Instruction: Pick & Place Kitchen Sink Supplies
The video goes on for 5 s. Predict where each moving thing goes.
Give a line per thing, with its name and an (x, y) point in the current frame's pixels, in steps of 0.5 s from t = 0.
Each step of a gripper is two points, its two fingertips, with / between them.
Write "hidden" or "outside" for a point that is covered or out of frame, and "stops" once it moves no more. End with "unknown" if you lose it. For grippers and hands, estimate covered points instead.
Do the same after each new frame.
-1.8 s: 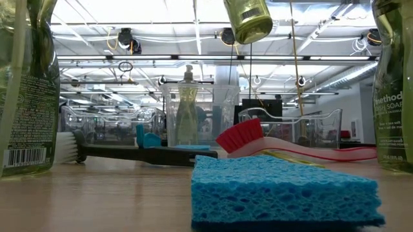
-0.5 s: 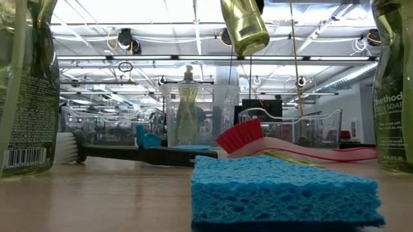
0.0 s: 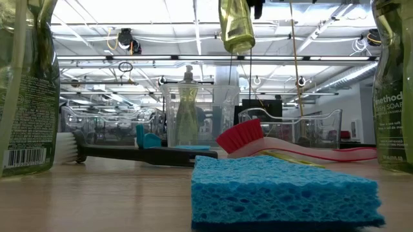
green dish soap bottle: (235, 18) (219, 32) (215, 45) (211, 57) (209, 67) (210, 73) (214, 77) (214, 77) (214, 84) (214, 92) (214, 99)
tall clear plastic container: (201, 117) (201, 117) (201, 117) (201, 117) (201, 117) (202, 117) (211, 117) stops
robot's left gripper: outside outside (124, 16)/(137, 5) (117, 36)/(126, 24) (116, 48)/(126, 37) (116, 50)/(126, 40) (117, 48)/(127, 38) stops
robot's right gripper: outside (208, 3)/(211, 12) (205, 24)/(208, 32) (201, 38)/(206, 44) (198, 55)/(204, 60) (201, 61)/(208, 64) (203, 64)/(211, 67) (203, 63)/(211, 67) (201, 68)/(212, 72) (202, 75)/(212, 78) (203, 81)/(213, 84)

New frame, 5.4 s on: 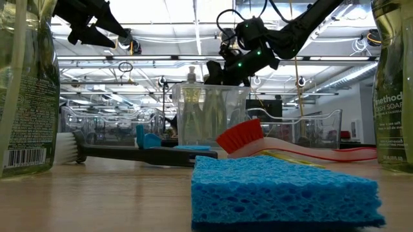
robot's right gripper: (203, 86)/(214, 88) (203, 85)/(215, 88) (203, 83)/(215, 85) (201, 79)/(214, 81) (205, 61)/(217, 64) (217, 11)/(227, 20) outside/(275, 2) outside outside outside/(399, 4) outside/(366, 14)

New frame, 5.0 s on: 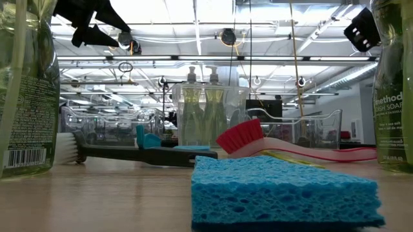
robot's right gripper: outside/(366, 14) outside/(370, 6) outside/(359, 2) outside outside outside outside outside outside/(341, 3) outside/(341, 4) outside/(347, 9)

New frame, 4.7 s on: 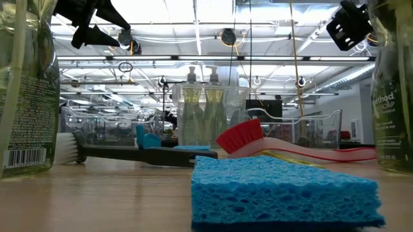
green dish soap bottle: (399, 68) (399, 68) (395, 68) (391, 67) (387, 61) (360, 40) (307, 24) (268, 20) (252, 25) (245, 28) (245, 27)
robot's left gripper: (122, 45)/(131, 28) (122, 45)/(131, 28) (122, 45)/(131, 28) (122, 45)/(131, 28) (122, 45)/(131, 28) (122, 44)/(131, 27) (131, 30)/(138, 10) (163, 10)/outside outside outside (241, 9)/outside
robot's right gripper: outside/(345, 2) outside/(346, 9) outside/(352, 7) outside outside outside outside outside outside outside outside

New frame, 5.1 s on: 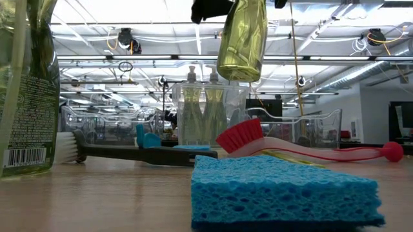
green dish soap bottle: (245, 27) (244, 26) (240, 25) (239, 24) (239, 24) (239, 20) (237, 14) (223, 22) (208, 30) (200, 37) (215, 50)
robot's left gripper: (244, 10)/outside (251, 2)/outside outside outside outside outside outside outside (221, 7)/outside (204, 24)/(213, 19) (222, 37)/(231, 32)

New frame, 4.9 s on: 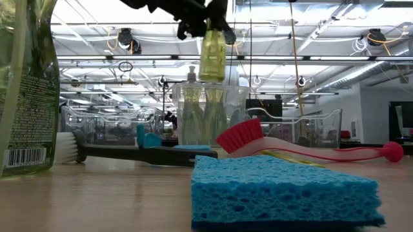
green dish soap bottle: (213, 46) (221, 63) (223, 77) (223, 86) (224, 93) (222, 102) (221, 107) stops
robot's left gripper: (219, 32)/(229, 26) (229, 53)/(239, 48) (232, 67)/(243, 64) (231, 76)/(242, 73) (230, 80)/(241, 77) (226, 88)/(238, 85) (226, 87)/(238, 85) (224, 84)/(240, 82) (220, 49)/(235, 45) outside outside

